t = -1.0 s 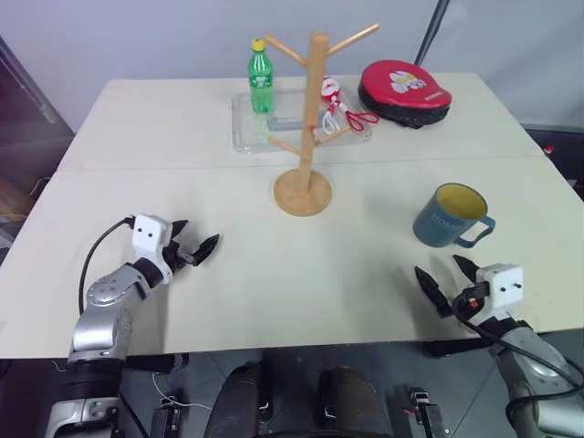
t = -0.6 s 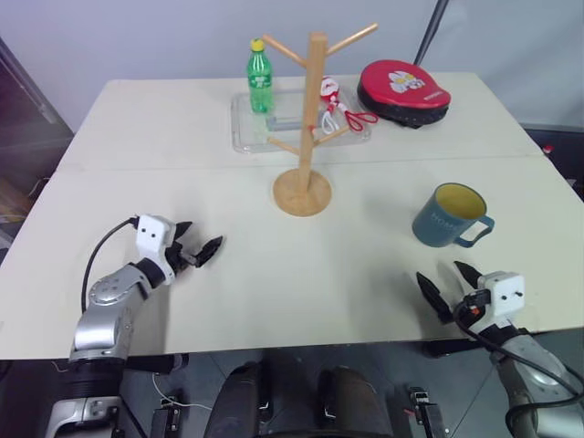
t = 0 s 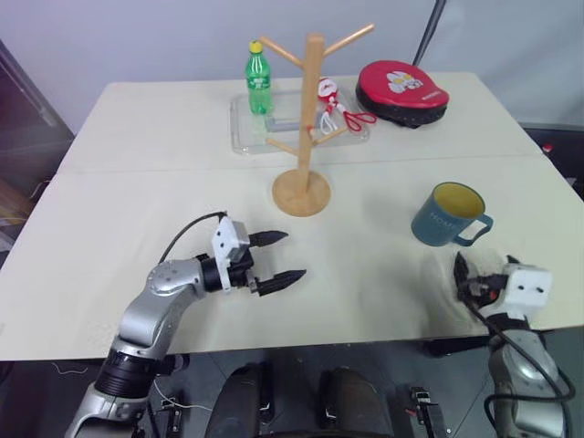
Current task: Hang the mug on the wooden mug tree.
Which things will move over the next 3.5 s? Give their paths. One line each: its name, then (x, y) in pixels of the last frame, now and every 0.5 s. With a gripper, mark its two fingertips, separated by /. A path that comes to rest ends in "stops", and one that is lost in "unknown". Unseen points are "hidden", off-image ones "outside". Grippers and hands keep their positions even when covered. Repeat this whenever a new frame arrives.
blue mug with yellow interior: (451, 215) (451, 215) (451, 215) (409, 213) (334, 188) (289, 158) (292, 155) (287, 156)
left gripper: (288, 235)/(307, 271) (299, 234)/(318, 273) (298, 232)/(318, 272) (285, 230)/(305, 267) (254, 212)/(277, 245) (221, 187)/(248, 217) (215, 153)/(245, 186) (216, 149)/(245, 181)
right gripper: (458, 253)/(507, 255) (470, 237)/(518, 245) (471, 235)/(494, 236) (434, 214)/(442, 212) (361, 170)/(367, 165) (316, 133)/(321, 126) (317, 134)/(322, 127) (316, 149)/(325, 139)

